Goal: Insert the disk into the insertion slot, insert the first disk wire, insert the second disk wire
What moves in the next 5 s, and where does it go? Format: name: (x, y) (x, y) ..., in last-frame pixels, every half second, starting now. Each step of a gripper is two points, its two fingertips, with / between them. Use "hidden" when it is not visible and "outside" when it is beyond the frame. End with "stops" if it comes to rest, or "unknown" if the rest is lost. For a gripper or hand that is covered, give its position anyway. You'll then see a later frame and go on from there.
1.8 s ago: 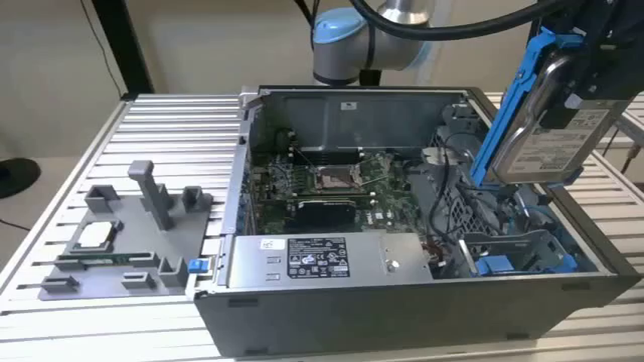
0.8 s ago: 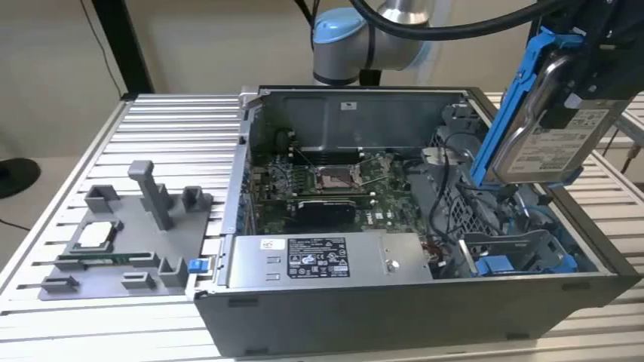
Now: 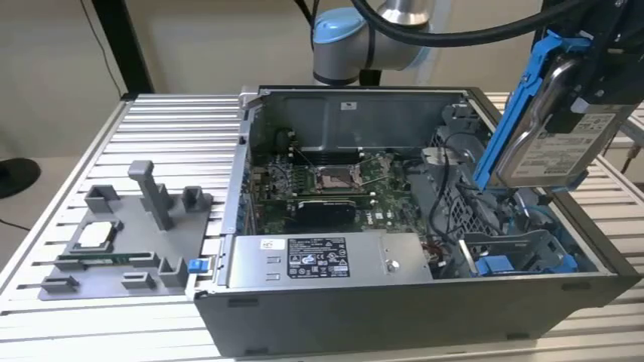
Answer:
hard disk in blue caddy: (558, 118) (567, 128) (570, 138) (568, 149) (565, 159) (561, 169) (556, 177) (550, 185) (545, 192) (541, 196) (540, 198)
gripper: (547, 121)/(547, 121) (556, 129)/(556, 129) (564, 140)/(564, 140) (563, 153)/(563, 153) (559, 162)/(559, 162) (554, 170)/(554, 170) (549, 177)/(549, 177) (544, 184)/(544, 184) (540, 190)/(540, 190) (537, 194)/(537, 194) (536, 196)/(536, 196)

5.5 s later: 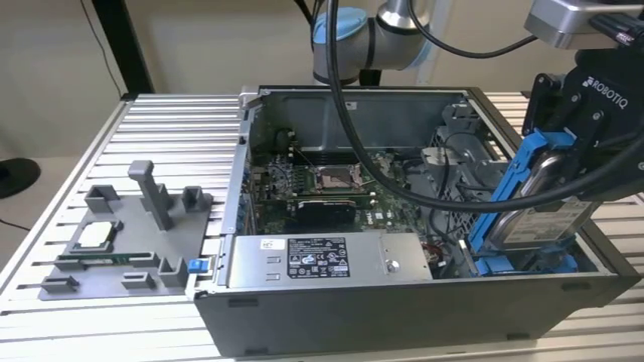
hard disk in blue caddy: (539, 199) (539, 200) (536, 200) (536, 200) (535, 202) (533, 205) (529, 209) (525, 214) (521, 218) (519, 220) (505, 254)
gripper: (536, 196)/(536, 196) (535, 196)/(535, 196) (533, 196)/(533, 196) (532, 195)/(532, 195) (532, 197)/(532, 197) (530, 200)/(530, 200) (526, 204)/(526, 204) (522, 209)/(522, 209) (518, 214)/(518, 214) (518, 214)/(518, 214) (505, 178)/(547, 240)

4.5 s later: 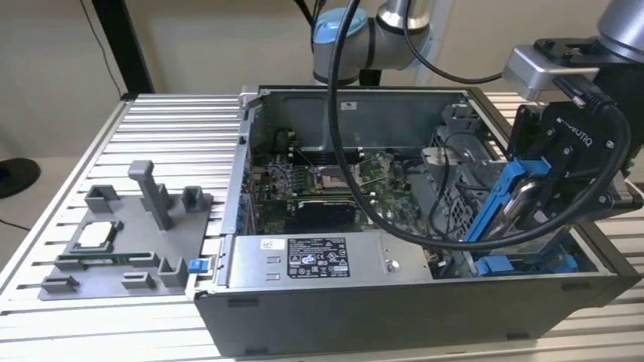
hard disk in blue caddy: (519, 220) (505, 254) (496, 274) stops
gripper: (518, 214)/(518, 214) (505, 178)/(547, 240) (505, 178)/(547, 240) (505, 178)/(547, 240) (507, 173)/(551, 235) (514, 161)/(561, 224) (514, 161)/(562, 223) (514, 160)/(561, 223) (510, 160)/(556, 223) (503, 156)/(546, 215) (498, 151)/(540, 207)

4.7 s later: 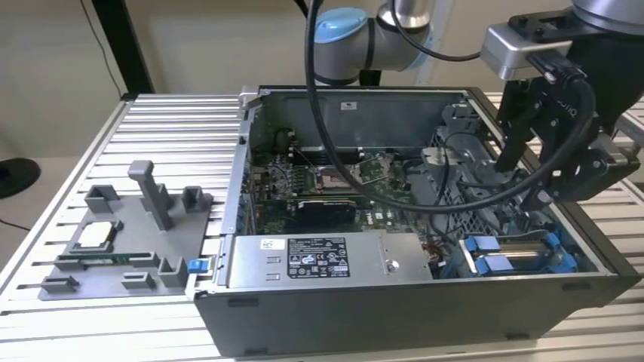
gripper: (500, 154)/(543, 212) (498, 150)/(540, 205) (497, 153)/(540, 207) (494, 155)/(536, 210) (493, 155)/(535, 210) (493, 155)/(534, 210) (493, 155)/(534, 210) (493, 155)/(534, 210) (508, 188)/(508, 188) stops

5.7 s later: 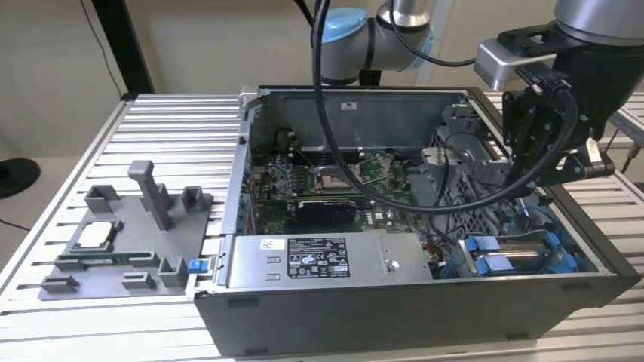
black disk cable: (493, 186) (494, 186) (495, 185) (497, 184) (501, 183) (505, 182) (508, 182) (511, 181) stops
gripper: (516, 189)/(516, 189) (518, 189)/(518, 189) (518, 189)/(518, 189) (523, 190)/(523, 190) (521, 193)/(521, 193) (525, 197)/(525, 197) (531, 203)/(531, 203) (535, 209)/(535, 209) (539, 219)/(539, 219) (539, 224)/(539, 224) (541, 224)/(541, 224)

